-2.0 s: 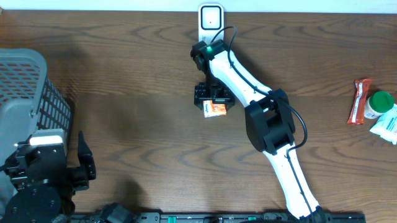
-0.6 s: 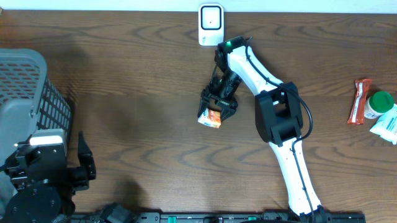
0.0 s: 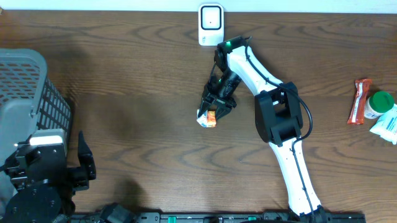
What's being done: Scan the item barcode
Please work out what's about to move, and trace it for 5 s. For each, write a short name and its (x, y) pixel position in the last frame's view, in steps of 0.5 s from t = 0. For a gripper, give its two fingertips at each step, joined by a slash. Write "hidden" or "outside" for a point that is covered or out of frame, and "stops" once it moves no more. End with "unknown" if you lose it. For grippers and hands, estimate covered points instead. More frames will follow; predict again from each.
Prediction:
small orange and white packet: (207, 118) (208, 92) hidden hidden hidden hidden hidden hidden hidden hidden hidden
robot's right gripper: (200, 117)/(210, 121) (196, 91)/(207, 95) (214, 58)/(227, 58) (215, 13)/(230, 12) outside outside (204, 8)/(219, 8) (207, 11)/(223, 11) (222, 24)/(237, 24) (332, 17)/(351, 24) (364, 73)/(380, 85)

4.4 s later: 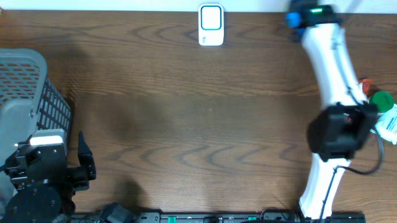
white jar with green lid: (378, 105) (380, 108) (381, 111) stops
white and teal pouch: (388, 125) hidden hidden hidden hidden (392, 131) stops
robot's left gripper: (35, 137)/(80, 134) (35, 137)/(80, 134) (35, 137)/(80, 134) (35, 137)/(80, 134) (35, 137)/(80, 134) (35, 137)/(80, 134) (27, 141)/(72, 134) outside/(43, 166) (5, 202)/(47, 185) (8, 208)/(51, 192) (8, 208)/(51, 192)
robot's right gripper: (306, 12)/(324, 17) (365, 66)/(381, 77) (362, 73)/(384, 93) outside outside outside (392, 165)/outside outside (344, 191)/(391, 175) (304, 209)/(339, 213) (330, 181)/(384, 173)

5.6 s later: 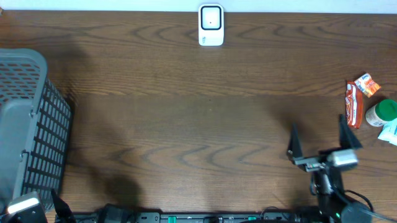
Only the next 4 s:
robot's left gripper: (8, 208)/(51, 192) (8, 208)/(51, 192) (8, 208)/(51, 192) (4, 209)/(55, 191) (52, 174)/(97, 165) (89, 133)/(125, 129) (90, 132)/(124, 126) stops
robot's right gripper: (292, 123)/(336, 114) (280, 125)/(316, 118) (276, 130)/(310, 123) stops

